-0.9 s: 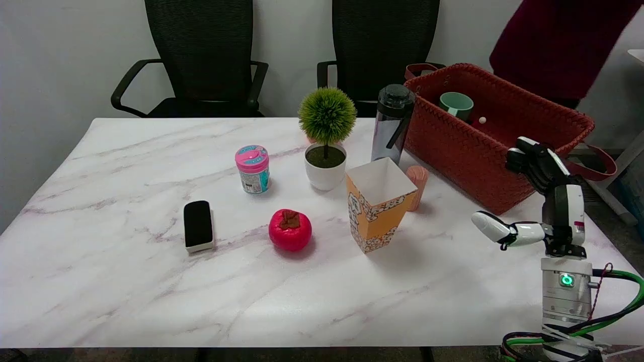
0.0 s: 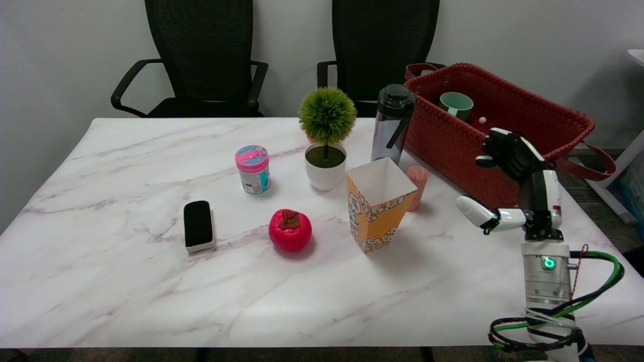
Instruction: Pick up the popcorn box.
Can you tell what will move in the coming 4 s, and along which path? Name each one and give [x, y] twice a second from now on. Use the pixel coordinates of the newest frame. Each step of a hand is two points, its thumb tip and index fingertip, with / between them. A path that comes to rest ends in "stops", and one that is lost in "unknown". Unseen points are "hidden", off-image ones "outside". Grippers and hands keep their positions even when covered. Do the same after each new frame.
robot hand: [457, 200]/[490, 131] [444, 200]/[478, 124] [432, 222]/[474, 140] [416, 245]/[473, 153] [397, 254]/[461, 156] [380, 258]/[441, 159] [362, 262]/[422, 162] [362, 246]/[418, 172] [361, 230]/[414, 183]

